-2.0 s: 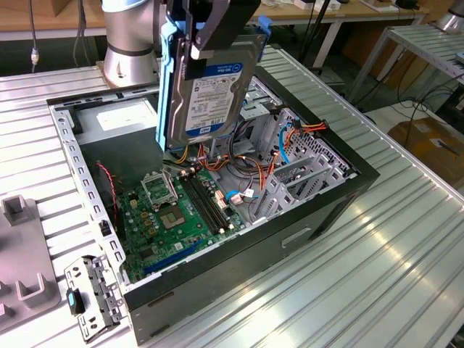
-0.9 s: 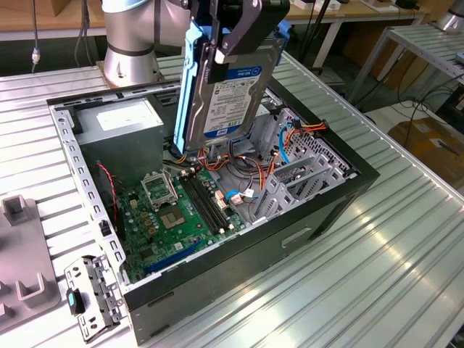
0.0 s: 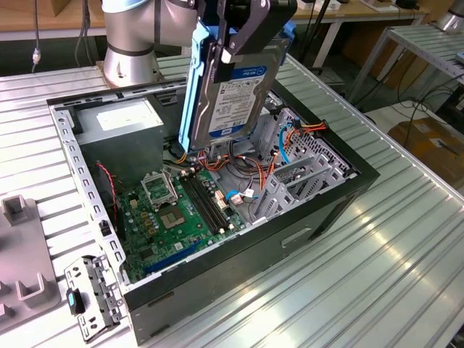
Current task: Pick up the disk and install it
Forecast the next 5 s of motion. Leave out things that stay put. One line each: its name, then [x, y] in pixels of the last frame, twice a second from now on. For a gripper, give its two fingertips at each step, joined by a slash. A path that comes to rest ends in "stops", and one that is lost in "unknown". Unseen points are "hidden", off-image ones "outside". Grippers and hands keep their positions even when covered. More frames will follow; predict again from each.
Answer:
hard disk in blue caddy: [232, 89] [239, 96] [246, 100] [253, 101] [260, 102] [267, 103] [270, 105] [274, 107] [278, 110] [281, 112] [289, 112]
gripper: [210, 64]/[223, 80] [216, 71]/[229, 87] [224, 76]/[237, 93] [236, 78]/[250, 94] [245, 79]/[259, 94] [247, 79]/[261, 94] [247, 79]/[261, 94] [247, 79]/[261, 94] [250, 82]/[264, 97] [261, 90]/[275, 106] [275, 91]/[290, 105]

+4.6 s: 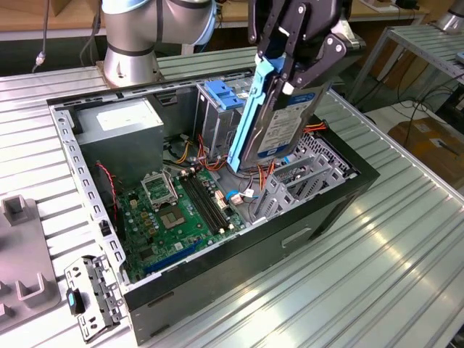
hard disk in blue caddy: [282, 112] [290, 112] [298, 113] [300, 115] [302, 117] [309, 117] [316, 116] [320, 115] [322, 118] [323, 121] [322, 123]
gripper: [263, 91]/[278, 106] [277, 91]/[292, 105] [281, 92]/[296, 106] [284, 95]/[298, 109] [287, 97]/[300, 111] [292, 98]/[306, 112] [303, 96]/[316, 109] [308, 95]/[322, 108] [310, 98]/[323, 111] [310, 101]/[324, 114] [310, 105]/[324, 117]

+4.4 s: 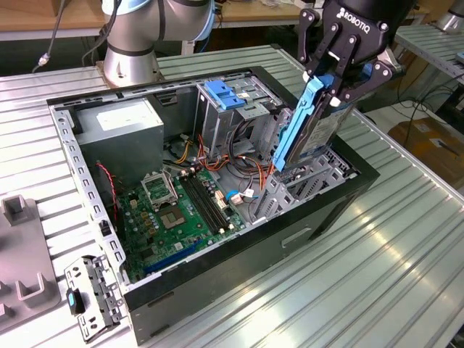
hard disk in blue caddy: [323, 121] [322, 123] [322, 124] [322, 126] [322, 127] [321, 129] [321, 130] [320, 132] [319, 133] stops
gripper: [310, 100]/[324, 114] [310, 104]/[324, 117] [311, 106]/[324, 119] [310, 107]/[324, 120] [310, 107]/[324, 120] [310, 107]/[324, 120] [311, 109]/[324, 122] [310, 111]/[323, 124] [309, 114]/[321, 127] stops

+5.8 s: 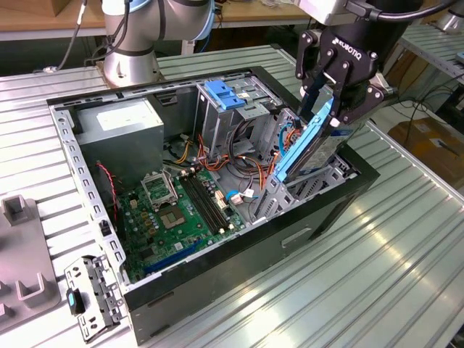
gripper: [306, 114]/[323, 131] [305, 113]/[324, 132] [306, 113]/[325, 132] [306, 112]/[325, 131] [309, 106]/[328, 126] [311, 101]/[331, 121] [312, 100]/[331, 120] [315, 106]/[326, 118] [314, 109]/[323, 118] [311, 111]/[321, 120] [308, 114]/[318, 123]

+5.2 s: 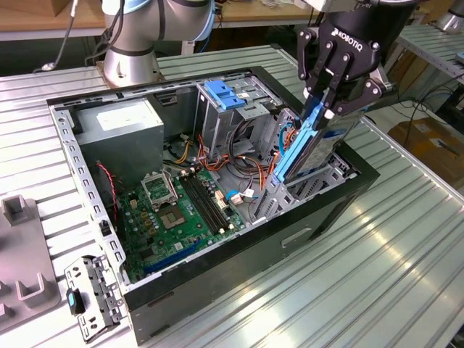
hard disk in blue caddy: [317, 140] [299, 169] [289, 186] stops
gripper: [307, 115]/[317, 124] [307, 115]/[316, 125] [305, 122]/[314, 132] [310, 132]/[311, 132] [309, 137]/[309, 137] [306, 142]/[306, 142] [305, 147]/[305, 147] stops

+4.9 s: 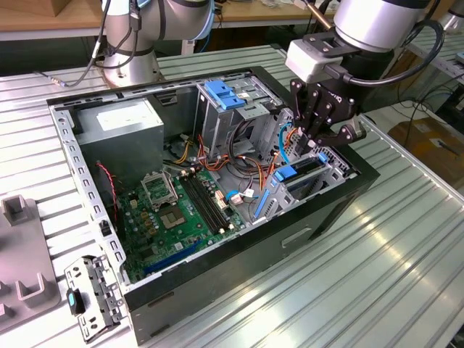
gripper: [304, 150]/[304, 150] [308, 148]/[308, 148] [312, 147]/[312, 147] [312, 147]/[312, 147] [315, 146]/[315, 146] [318, 144]/[318, 145] [318, 144]/[318, 144] [318, 143]/[319, 143] [327, 140]/[327, 140] [333, 136]/[333, 136] [331, 132]/[331, 132]

